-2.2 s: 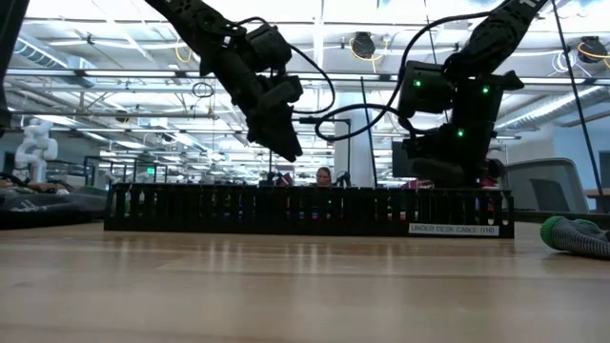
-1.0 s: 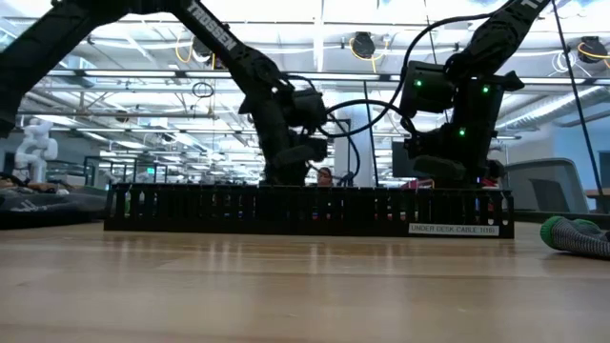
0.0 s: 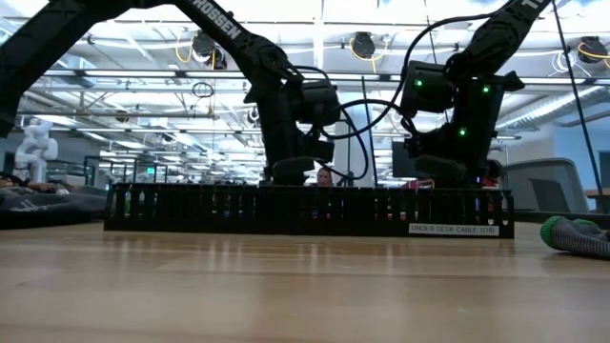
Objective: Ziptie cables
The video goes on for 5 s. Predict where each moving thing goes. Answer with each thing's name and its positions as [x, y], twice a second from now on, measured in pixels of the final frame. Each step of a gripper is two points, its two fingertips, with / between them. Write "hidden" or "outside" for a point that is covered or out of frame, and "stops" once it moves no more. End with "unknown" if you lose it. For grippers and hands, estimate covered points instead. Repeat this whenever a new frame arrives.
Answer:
multicolored cable bundle: [319, 212] [319, 212] [317, 212] [316, 212] [315, 212] [319, 208] [327, 204] [337, 198] [338, 199] [336, 202] [335, 205]
black zip tie: [372, 144] [371, 144] [371, 144] [371, 144] [371, 144] [373, 139] [372, 130] [371, 120] [370, 122] [369, 126] [369, 131]
robot's left gripper: [286, 225]/[287, 226] [263, 225]/[265, 227] [248, 227]/[250, 228] [235, 228]/[236, 228] [235, 228]/[235, 229] [242, 218]/[242, 218] [246, 194]/[246, 194] [265, 203]/[265, 203] [259, 227]/[259, 227] [261, 216]/[263, 215] [276, 205]/[280, 201]
robot's right gripper: [456, 231]/[456, 231] [457, 231]/[457, 231] [458, 231]/[458, 231] [458, 231]/[458, 231] [458, 231]/[458, 231] [457, 221]/[457, 221] [450, 199]/[450, 199] [461, 183]/[461, 183] [461, 185]/[461, 185] [459, 196]/[459, 196] [459, 199]/[459, 199]

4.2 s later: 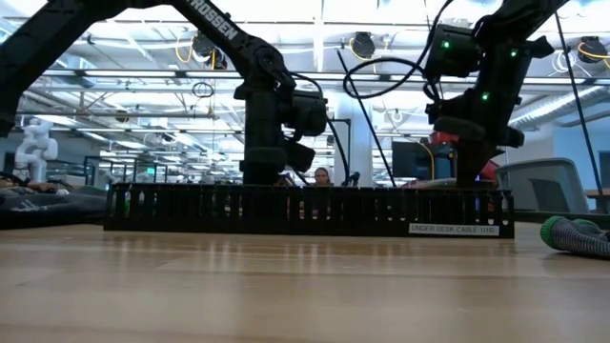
black zip tie: [370, 124] [369, 128] [368, 133] [365, 133] [364, 133] [366, 134] [368, 138] [370, 141] [370, 139] [363, 136] [363, 136]
robot's left gripper: [258, 226]/[259, 226] [279, 202]/[282, 199] [281, 205]/[285, 200] [290, 215]/[294, 211] [285, 237]/[290, 240] [284, 241]/[288, 241] [288, 242]/[292, 240] [293, 237]/[297, 236] [314, 194]/[317, 194] [318, 206]/[324, 203] [320, 212]/[325, 210]
robot's right gripper: [462, 189]/[462, 189] [459, 199]/[459, 199] [459, 199]/[459, 199] [450, 196]/[450, 196] [452, 197]/[452, 197] [455, 199]/[455, 199] [457, 201]/[457, 201] [457, 202]/[457, 202] [451, 200]/[451, 200] stops

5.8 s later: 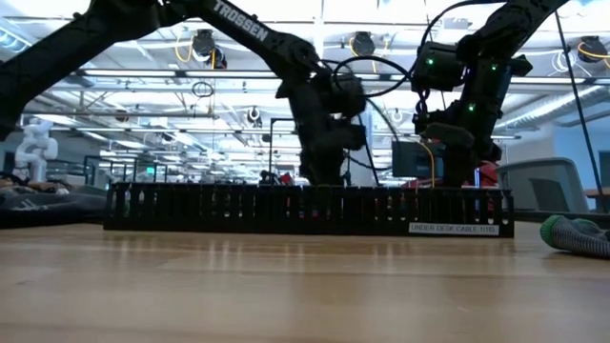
black zip tie: [363, 133] [365, 133] [363, 135] [360, 136] [359, 136] [358, 136] [356, 138] [354, 140] [352, 143] [350, 143] [349, 148]
robot's left gripper: [332, 207]/[336, 205] [327, 200]/[332, 202] [315, 195]/[320, 194] [317, 212]/[322, 212] [312, 150]/[317, 142] [325, 117]/[332, 113] [297, 151]/[303, 154] [297, 202]/[306, 198] [299, 206]/[310, 206] [292, 213]/[313, 211] [285, 223]/[303, 225]
robot's right gripper: [447, 199]/[447, 199] [446, 198]/[446, 198] [444, 198]/[444, 198] [443, 198]/[443, 198] [443, 198]/[443, 198] [438, 195]/[438, 195] [434, 194]/[434, 194] [434, 194]/[434, 194] [432, 193]/[432, 193] [430, 192]/[430, 192] [425, 190]/[425, 190]

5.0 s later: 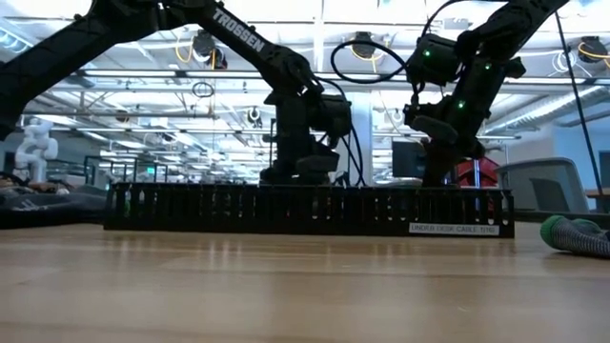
multicolored cable bundle: [323, 207] [323, 207] [325, 202] [327, 196] stops
black slotted cable tray: [309, 211] [309, 211] [308, 211] [308, 211] [308, 211] [307, 211] [306, 211] [305, 211] [303, 211] [299, 211] [296, 211]
robot's left gripper: [285, 223]/[303, 225] [291, 225]/[297, 226] [288, 218]/[290, 218] [278, 198]/[279, 198] [283, 195]/[285, 194] [259, 229]/[261, 229] [273, 225]/[275, 224] [284, 223]/[285, 223] [290, 217]/[296, 210] [296, 210]/[309, 205] [309, 226]/[327, 226]
robot's right gripper: [425, 190]/[425, 190] [425, 190]/[426, 190] [423, 186]/[423, 186] [432, 184]/[433, 184] [441, 188]/[441, 188] [445, 190]/[445, 190] [441, 188]/[441, 188] [439, 187]/[439, 187] [434, 185]/[434, 185] stops

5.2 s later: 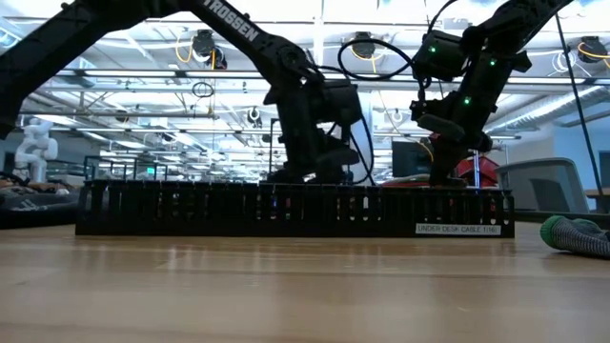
multicolored cable bundle: [330, 199] [329, 198] [328, 196] [328, 195] [326, 192] [325, 188] [316, 151] [302, 91] [285, 43] [260, 26] [234, 16]
black zip tie: [356, 144] [354, 143] [353, 143] [353, 144] [348, 144] [341, 143] [344, 105] [353, 42] [338, 12] [317, 6] [297, 3]
robot's left gripper: [302, 232]/[321, 232] [287, 244]/[301, 246] [277, 242]/[289, 247] [273, 248]/[285, 252] [282, 250]/[283, 251] [279, 228]/[280, 229] [254, 188]/[254, 189] [251, 92]/[252, 91] [218, 56]/[218, 56] [187, 21]/[187, 20] [156, 28]/[156, 26]
robot's right gripper: [433, 185]/[433, 185] [433, 184]/[433, 184] [428, 180]/[428, 180] [429, 180]/[429, 180] [429, 180]/[429, 180] [416, 175]/[416, 175] [399, 151]/[400, 151] [398, 105]/[399, 105] [396, 60]/[396, 61] [379, 40]/[379, 41] [355, 46]/[355, 46]

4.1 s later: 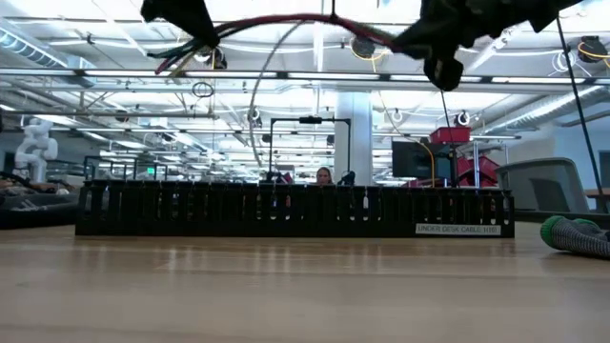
multicolored cable bundle: [281, 33] [255, 24] [229, 14] [205, 19] [181, 25] [163, 22] [146, 18] [129, 14] [127, 13] [125, 12] [117, 15]
black zip tie: [334, 8] [313, 5] [293, 3] [258, 5] [222, 6] hidden hidden hidden hidden hidden hidden
robot's left gripper: [216, 47]/[216, 47] [176, 19]/[176, 18] [166, 17]/[166, 15] [127, 40]/[128, 39] [43, 57]/[44, 56] [83, 43]/[83, 42] [123, 36]/[124, 35] [116, 43]/[117, 42] [91, 68]/[92, 67] [66, 49]/[67, 48] [28, 41]/[30, 41]
robot's right gripper: [392, 47]/[392, 47] [374, 39]/[374, 40] [346, 42]/[346, 43] [310, 34]/[310, 35] [312, 22]/[312, 23] [305, 15]/[305, 16] [292, 1]/[292, 2] outside outside/[273, 0] stops

